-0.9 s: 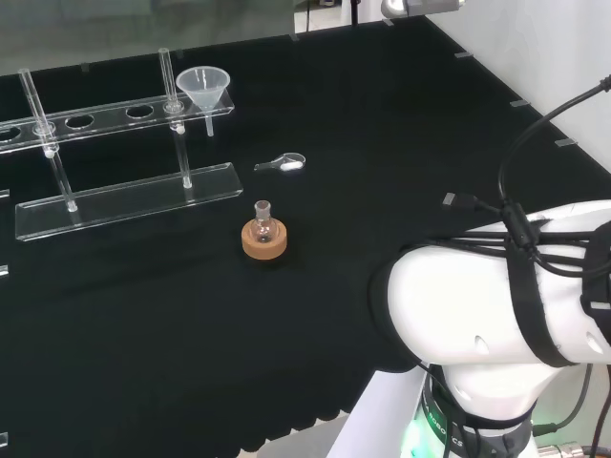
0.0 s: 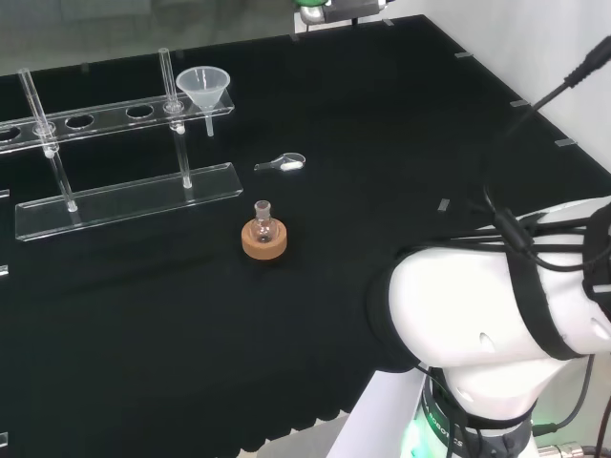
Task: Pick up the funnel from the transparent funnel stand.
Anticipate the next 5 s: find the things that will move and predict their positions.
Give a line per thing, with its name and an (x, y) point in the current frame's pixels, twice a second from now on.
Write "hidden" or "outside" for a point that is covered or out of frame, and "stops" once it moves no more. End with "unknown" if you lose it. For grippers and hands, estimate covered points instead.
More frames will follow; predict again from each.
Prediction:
robot's hand: outside outside outside outside (183, 12) (174, 47) (178, 62) (181, 68) (185, 74) (184, 78) (189, 79)

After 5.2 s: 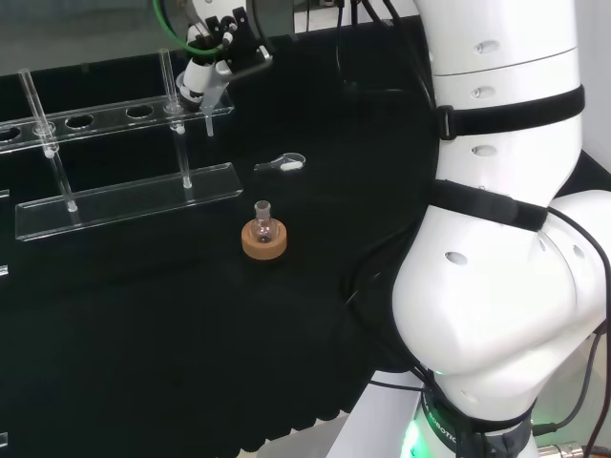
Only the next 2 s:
translucent plastic funnel: (204, 93) (204, 94) (204, 97) (205, 92) (202, 49)
robot's hand: (194, 79) (208, 83) (208, 86) (210, 80) (205, 35)

